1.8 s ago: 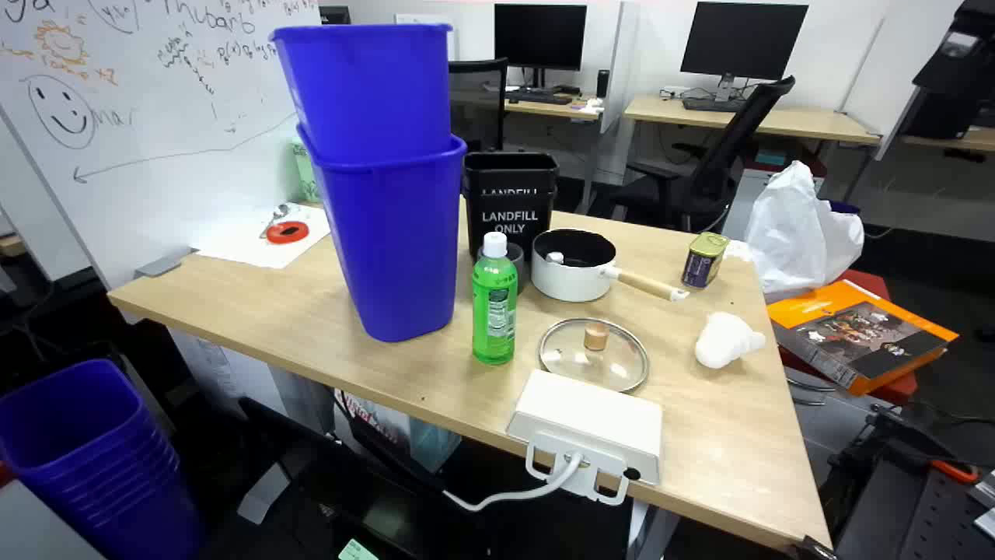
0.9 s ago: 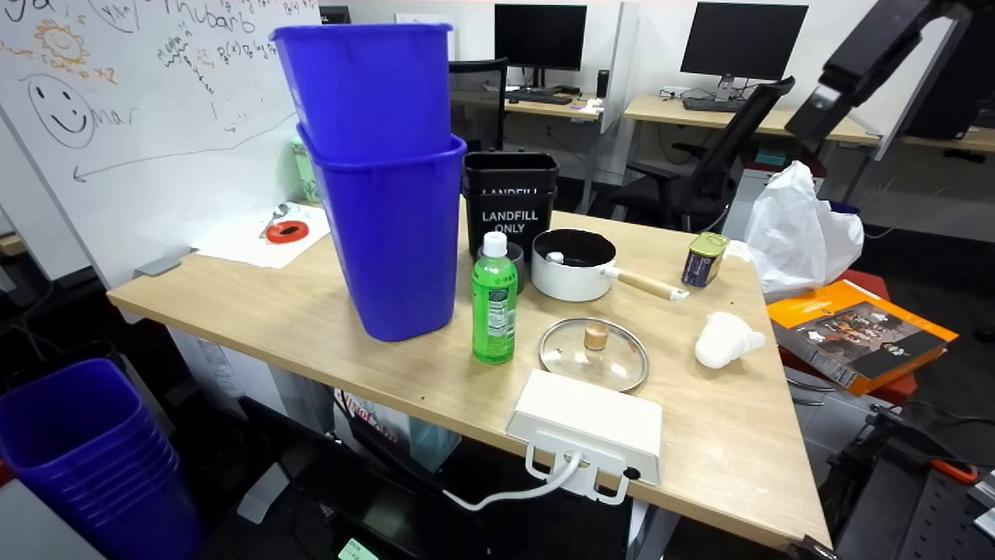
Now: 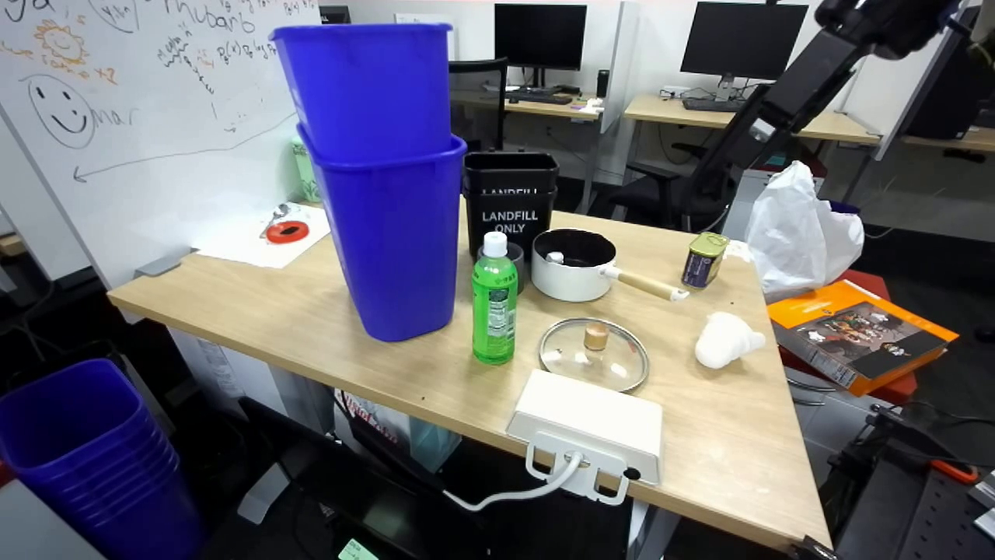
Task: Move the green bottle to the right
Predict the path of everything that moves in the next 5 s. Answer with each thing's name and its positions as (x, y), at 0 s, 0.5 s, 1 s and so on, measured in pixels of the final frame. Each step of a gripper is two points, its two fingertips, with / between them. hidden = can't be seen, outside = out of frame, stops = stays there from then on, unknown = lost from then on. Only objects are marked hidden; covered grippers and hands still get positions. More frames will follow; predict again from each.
gripper: (751, 158)/(735, 162) (719, 160)/(705, 172) (623, 182)/(606, 203) (534, 188)/(507, 214) (490, 165)/(461, 194) (490, 166)/(464, 197) (490, 167)/(464, 198) (511, 184)/(491, 227) (530, 201)/(507, 250) (529, 195)/(501, 239) (525, 236)/(494, 278)

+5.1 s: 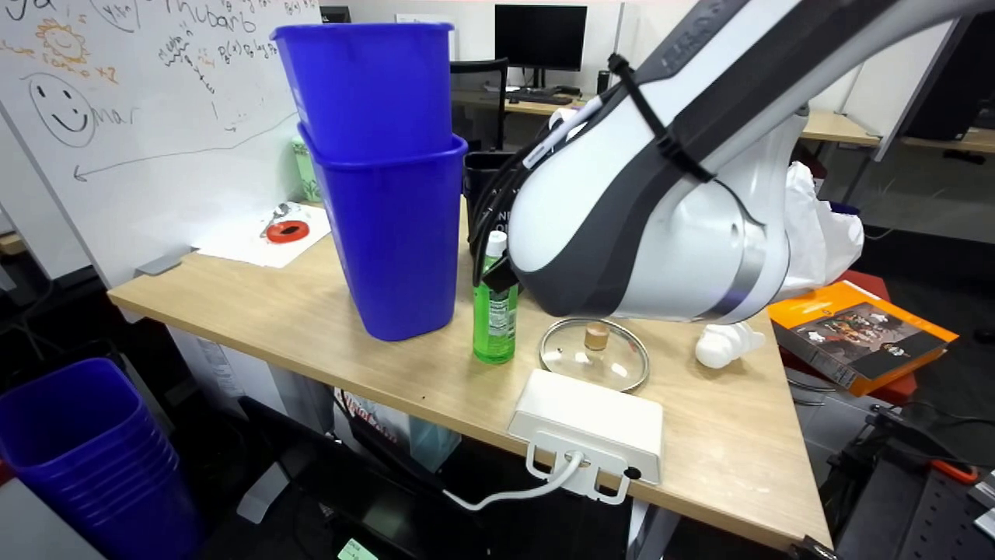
gripper: (521, 241)/(490, 279) (505, 252)/(491, 266) (507, 254)/(506, 254) (515, 240)/(514, 240) (522, 226)/(516, 230) (526, 225)/(514, 234) (528, 227)/(511, 241) (511, 247)/(471, 281) (511, 246)/(470, 281) (502, 248)/(471, 270) (499, 246)/(476, 259)

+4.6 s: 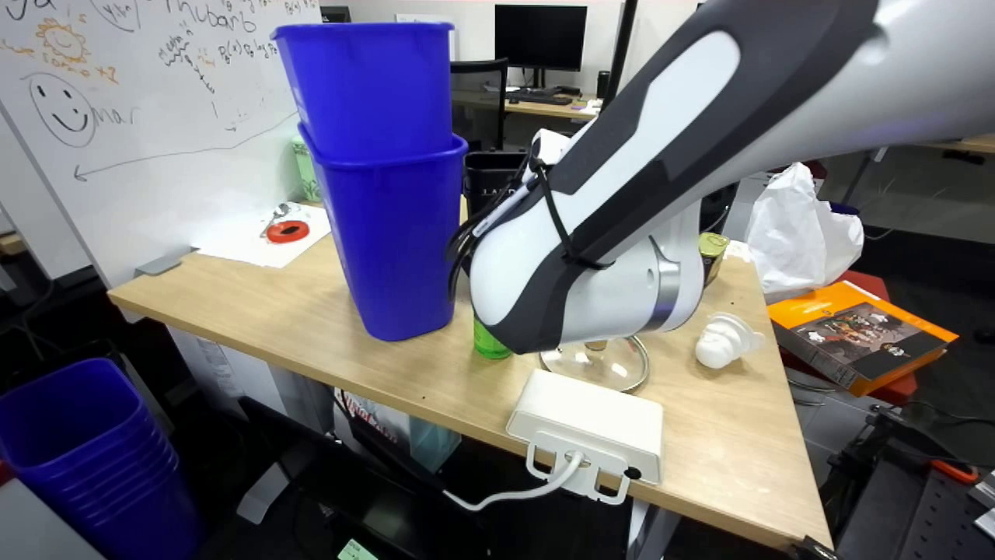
green bottle: (494, 297) (497, 300) (500, 302) (489, 266) (494, 219) (504, 211) (511, 200) (544, 157) (590, 129) (602, 126) (618, 126)
gripper: (501, 247)/(472, 266) (497, 245)/(476, 255) (497, 244)/(479, 252) (483, 208)/(463, 214) (497, 151)/(477, 157) (503, 146)/(483, 153) (504, 142)/(485, 149) (546, 91)/(527, 96) (608, 64)/(589, 69) (610, 66)/(591, 71) (626, 67)/(606, 73)

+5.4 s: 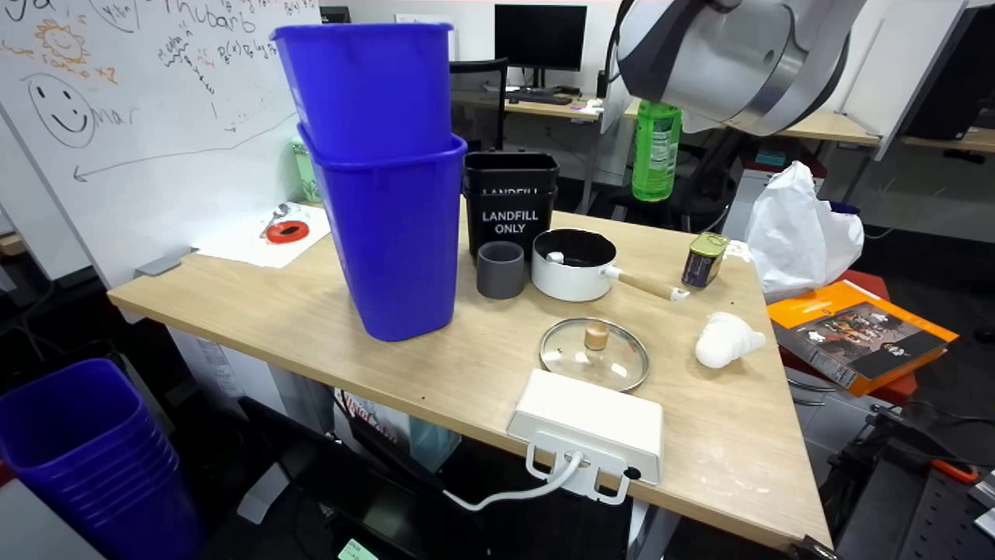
green bottle: (658, 134) (703, 175) (708, 193) (705, 205) (704, 215) (706, 216) (706, 216) (706, 216) (706, 226) (705, 246) (704, 265)
gripper: (667, 79)/(648, 85) (714, 125)/(693, 130) (726, 145)/(704, 148) (725, 152)/(703, 154) (723, 158)/(700, 160) (723, 158)/(700, 160) (723, 158)/(700, 160) (723, 158)/(700, 160) (721, 160)/(698, 162) (714, 183)/(691, 183) (731, 209)/(708, 207)

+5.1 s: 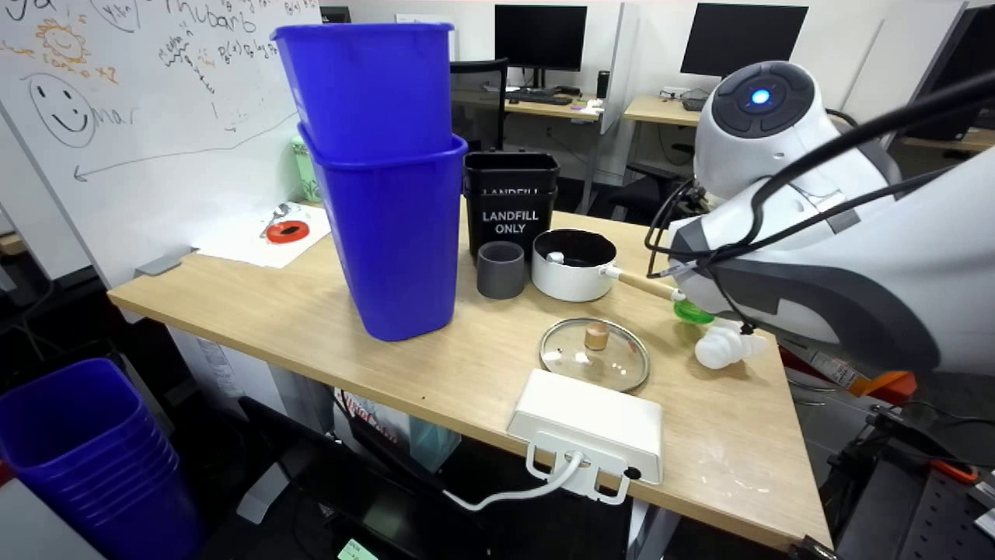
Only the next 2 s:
green bottle: (704, 268) (708, 287) stops
gripper: (734, 212)/(710, 210) (740, 229)/(717, 227) (757, 238)/(705, 234) (764, 234)/(700, 228) (765, 199)/(699, 194)

